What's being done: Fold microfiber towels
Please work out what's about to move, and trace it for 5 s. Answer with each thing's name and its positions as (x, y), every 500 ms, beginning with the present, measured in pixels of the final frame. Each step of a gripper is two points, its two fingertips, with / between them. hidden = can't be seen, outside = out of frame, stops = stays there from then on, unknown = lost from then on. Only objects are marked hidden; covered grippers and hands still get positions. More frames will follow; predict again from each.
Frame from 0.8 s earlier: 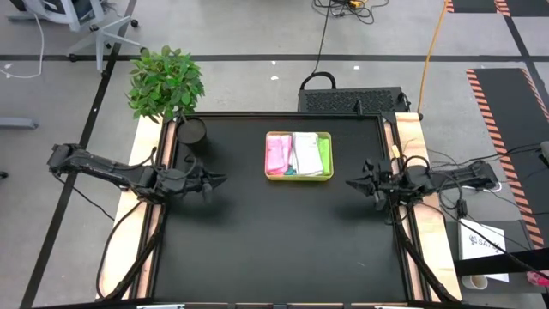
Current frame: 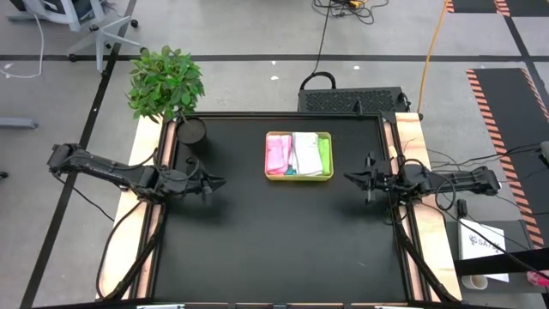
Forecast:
left gripper: (226, 182)/(225, 179) (226, 183)/(226, 178) (226, 191)/(227, 185) (226, 186)/(226, 180) (226, 176)/(225, 170) (225, 166)/(223, 161) (220, 160)/(218, 156) (210, 155)/(207, 150) (207, 154)/(204, 150) (213, 164)/(211, 159) (214, 172)/(213, 167)

